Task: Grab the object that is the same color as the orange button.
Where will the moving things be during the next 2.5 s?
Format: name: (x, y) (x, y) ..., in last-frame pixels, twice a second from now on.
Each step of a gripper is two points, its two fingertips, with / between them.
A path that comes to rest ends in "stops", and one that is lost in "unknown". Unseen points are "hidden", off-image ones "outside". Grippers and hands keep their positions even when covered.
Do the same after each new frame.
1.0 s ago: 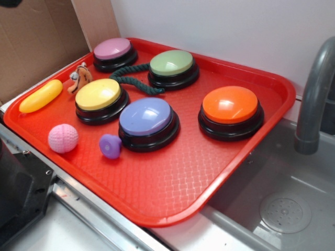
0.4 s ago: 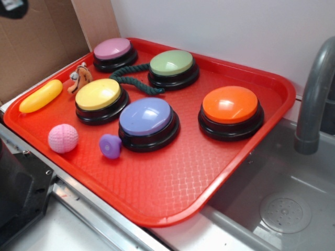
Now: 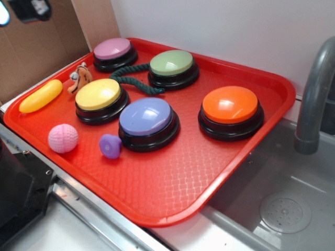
orange tiger plush toy: (81, 78) (81, 78) (81, 79) (82, 79) (79, 77) (70, 69)
robot's right gripper: (11, 26)/(45, 21) (38, 49)/(72, 36) (56, 75)/(88, 58) (73, 83)/(102, 66) (80, 86)/(98, 74) (71, 74)/(89, 68)

